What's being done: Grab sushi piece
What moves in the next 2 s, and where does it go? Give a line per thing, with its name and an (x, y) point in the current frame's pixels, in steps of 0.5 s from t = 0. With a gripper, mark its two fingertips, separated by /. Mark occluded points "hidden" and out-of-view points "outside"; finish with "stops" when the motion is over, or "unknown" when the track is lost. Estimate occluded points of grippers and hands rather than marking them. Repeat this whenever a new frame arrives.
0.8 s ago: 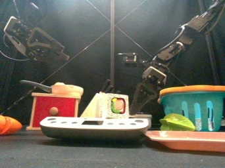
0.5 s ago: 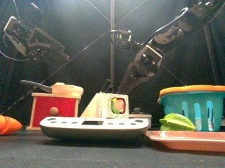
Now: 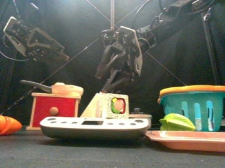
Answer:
right gripper: (97, 78)/(105, 91) (89, 81)/(97, 95) (92, 94)/(99, 102) (94, 103)/(100, 107) (94, 109)/(101, 111)

